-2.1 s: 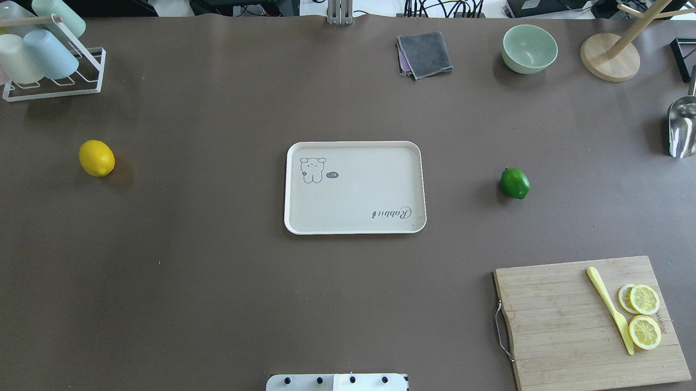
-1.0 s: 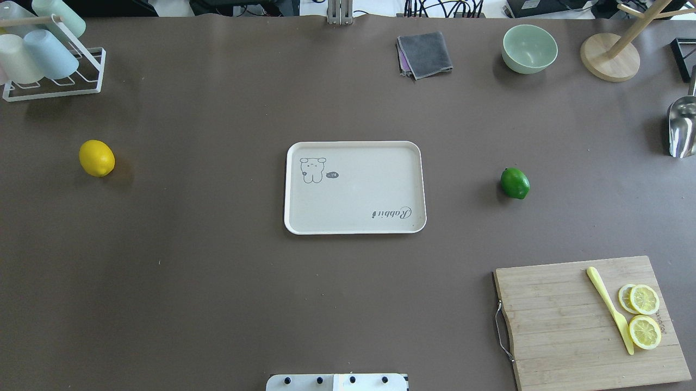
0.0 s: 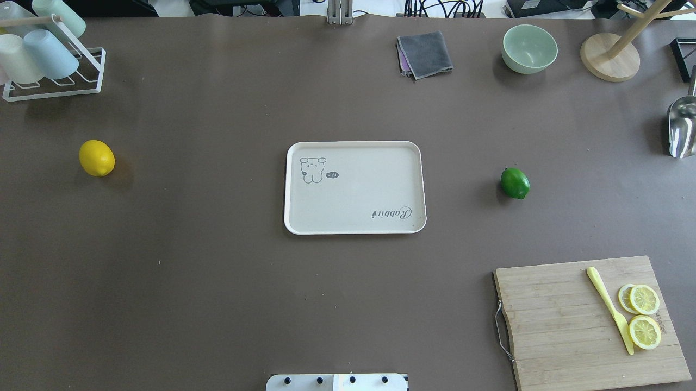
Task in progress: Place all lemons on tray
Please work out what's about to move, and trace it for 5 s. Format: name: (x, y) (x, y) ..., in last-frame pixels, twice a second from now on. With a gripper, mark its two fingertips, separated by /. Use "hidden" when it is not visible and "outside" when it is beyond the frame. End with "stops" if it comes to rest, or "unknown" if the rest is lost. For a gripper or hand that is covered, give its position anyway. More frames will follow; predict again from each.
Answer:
robot's left gripper: outside outside outside outside outside outside outside/(1, 97) (8, 111)/(53, 104) (12, 110)/(57, 103) stops
robot's right gripper: outside outside outside outside outside outside outside (632, 141)/(674, 141) (543, 171)/(582, 164) (502, 180)/(538, 169) (504, 185)/(537, 172)

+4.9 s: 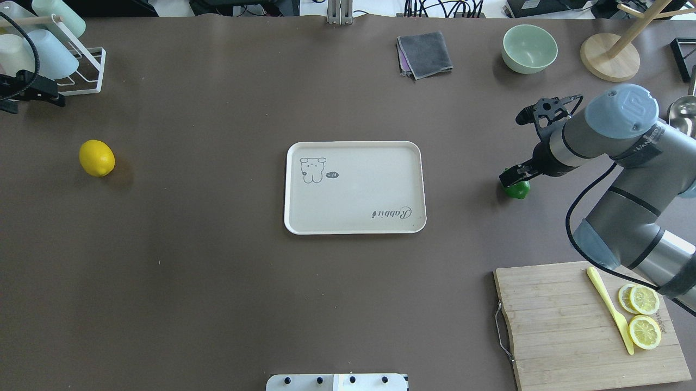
yellow lemon: (97, 159) (97, 159) (97, 159) (97, 159) (97, 159) (97, 159) (97, 159) (97, 159) (118, 150) (156, 133) (234, 142)
green lime: (514, 184) (516, 183) (518, 182) (499, 177) (482, 167) (471, 163) (460, 160) (443, 163) (431, 171) (423, 179) (409, 174)
robot's left gripper: (14, 108)/(59, 102) (16, 105)/(60, 99) (17, 105)/(61, 99) (20, 109)/(64, 103) (37, 122)/(79, 119) (56, 140)/(96, 137) (70, 154)/(109, 151) (71, 158)/(109, 155) (91, 158)/(119, 154) (136, 135)/(165, 127) (220, 146)/(248, 136)
robot's right gripper: (504, 184)/(538, 171) (501, 186)/(533, 175) (500, 184)/(521, 176) (480, 175)/(502, 170) (464, 166)/(488, 162) (456, 161)/(480, 158) (444, 155)/(469, 152) (422, 160)/(447, 158) (415, 164)/(440, 162) (407, 175)/(432, 173) (392, 171)/(417, 170)

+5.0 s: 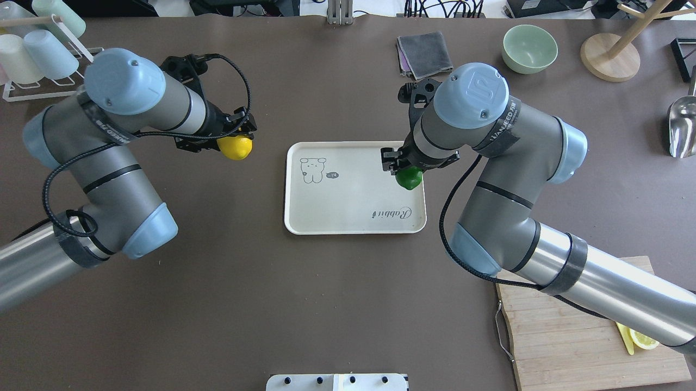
yellow lemon: (234, 142) (295, 158) (313, 170) (318, 175) (319, 178) (322, 181) (324, 184) (318, 184) (323, 183) (319, 183) (317, 183)
green lime: (409, 174) (398, 167) (391, 170) (389, 175) (388, 179) stops
robot's left gripper: (220, 146)/(248, 136) (281, 163)/(309, 152) (300, 173)/(328, 162) (301, 184)/(329, 174) (300, 190)/(328, 181) (296, 190)/(333, 177) (269, 161)/(310, 154) (194, 120)/(237, 117) (111, 102)/(157, 103) (14, 93)/(62, 100) outside
robot's right gripper: (392, 171)/(417, 170) (383, 164)/(407, 163) (375, 166)/(399, 166) (375, 173)/(399, 172) (377, 176)/(400, 176) (372, 175)/(405, 174) (376, 149)/(416, 151) (428, 130)/(469, 129) (473, 117)/(515, 116) (536, 114)/(578, 107) (656, 111)/outside

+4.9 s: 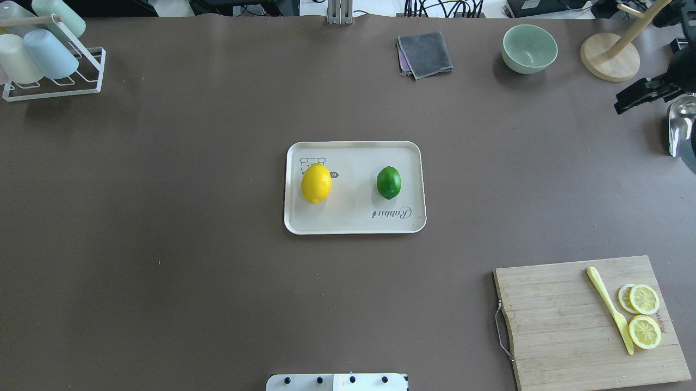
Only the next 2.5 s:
robot's right gripper: (618, 110)/(662, 99) outside outside outside outside outside

